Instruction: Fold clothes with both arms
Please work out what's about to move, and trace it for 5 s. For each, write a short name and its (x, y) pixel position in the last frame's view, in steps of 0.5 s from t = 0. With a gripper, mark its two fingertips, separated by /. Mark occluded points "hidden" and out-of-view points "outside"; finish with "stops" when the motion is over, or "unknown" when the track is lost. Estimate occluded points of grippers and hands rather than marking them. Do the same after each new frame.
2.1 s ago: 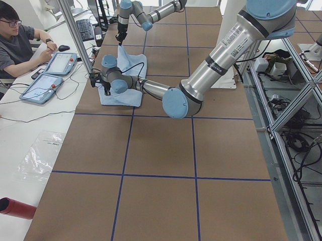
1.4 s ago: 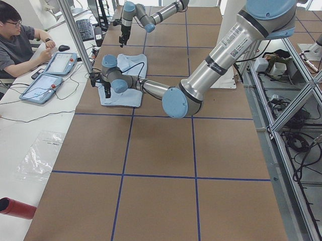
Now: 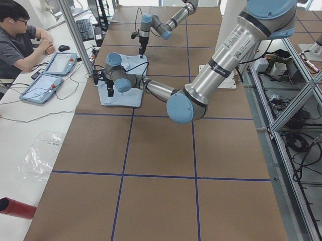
light blue shirt: (124, 81) (130, 76) (136, 72) (146, 68) (159, 64) (173, 61) stops
robot's left gripper: (110, 96)/(108, 85) (111, 98)/(109, 86) (113, 98)/(112, 87) (116, 97)/(114, 85) (118, 95)/(116, 84) (124, 93)/(123, 81) (146, 85)/(143, 74) (164, 80)/(160, 71) (166, 84)/(162, 76) (165, 84)/(162, 78) (163, 79)/(163, 79)
robot's right gripper: (142, 58)/(143, 56) (144, 55)/(144, 55) (152, 51)/(152, 51) (176, 46)/(176, 46) (204, 49)/(204, 49) (210, 51)/(208, 49) (190, 47)/(190, 45) (177, 41)/(177, 40) (175, 40)/(175, 39) stops

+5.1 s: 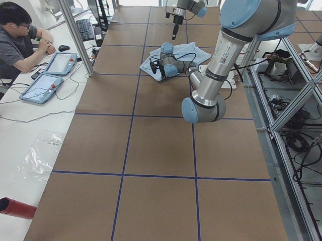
light blue shirt: (173, 61) (168, 65) (162, 68) (155, 70) (149, 72) stops
robot's left gripper: (162, 78)/(162, 78) (149, 80)/(149, 80) (130, 81)/(130, 81) (118, 81)/(118, 81) (116, 82)/(116, 79) (122, 86)/(122, 76) (132, 88)/(132, 76) (135, 88)/(134, 77) stops
robot's right gripper: (173, 40)/(174, 39) (171, 40)/(172, 38) (169, 39)/(170, 38) (168, 40)/(170, 39) (167, 42)/(169, 40) (165, 49)/(166, 46) (168, 59)/(167, 53) (173, 68)/(170, 61) (176, 71)/(172, 64) (177, 72)/(173, 65) (178, 73)/(174, 66)

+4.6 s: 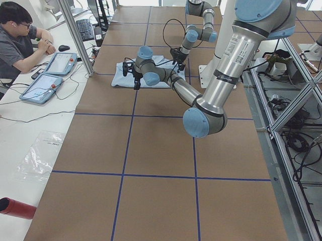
robot's right gripper: (178, 73)/(173, 65) (178, 73)/(174, 66) (178, 72)/(174, 65) (176, 70)/(172, 63) (176, 65)/(172, 57) (176, 58)/(173, 50) (169, 56)/(166, 49) (159, 65)/(156, 57) (152, 70)/(150, 62) (151, 69)/(149, 61) (148, 61)/(145, 52)

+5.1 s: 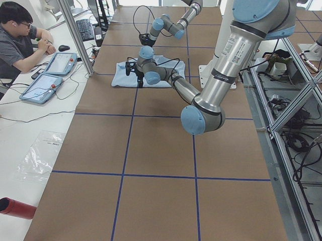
robot's left gripper: (138, 88)/(138, 77) (139, 87)/(138, 76) (140, 85)/(140, 74) (155, 79)/(154, 68) (176, 82)/(172, 72) (182, 87)/(178, 78) (185, 87)/(181, 79) stops
robot's right gripper: (148, 57)/(145, 49) (146, 49)/(143, 42) (145, 49)/(142, 41) (151, 49)/(149, 43) (160, 49)/(160, 44) (165, 50)/(165, 45) stops

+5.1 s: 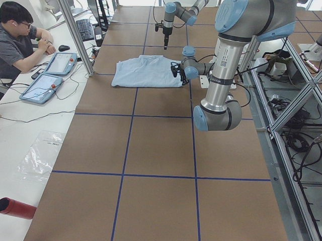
robot's right gripper: (166, 50)/(166, 45) (166, 50)/(166, 45) (166, 50)/(166, 45) (169, 54)/(171, 49) (176, 60)/(180, 56) (181, 64)/(186, 59) (180, 67)/(185, 61) stops

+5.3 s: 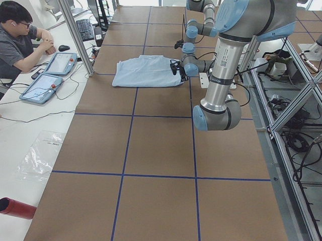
light blue shirt: (149, 72) (149, 72) (154, 73) (160, 73) (166, 73) (164, 73) (160, 73) (157, 74) (155, 75) stops
robot's left gripper: (182, 81)/(182, 81) (182, 81)/(182, 81) (183, 76)/(183, 76) (192, 70)/(192, 70) (200, 68)/(200, 68) (185, 70)/(185, 70) (168, 71)/(168, 71) (154, 74)/(153, 74) (146, 79)/(146, 79) (144, 82)/(143, 82) (142, 82)/(142, 82)
robot's right gripper: (183, 66)/(184, 65) (182, 64)/(182, 64) (182, 61)/(182, 61) (189, 56)/(189, 56) (196, 52)/(196, 52) (180, 53)/(180, 53) (165, 52)/(165, 52) (152, 54)/(152, 54) (144, 59)/(144, 59) (142, 63)/(142, 63) (141, 64)/(141, 64)

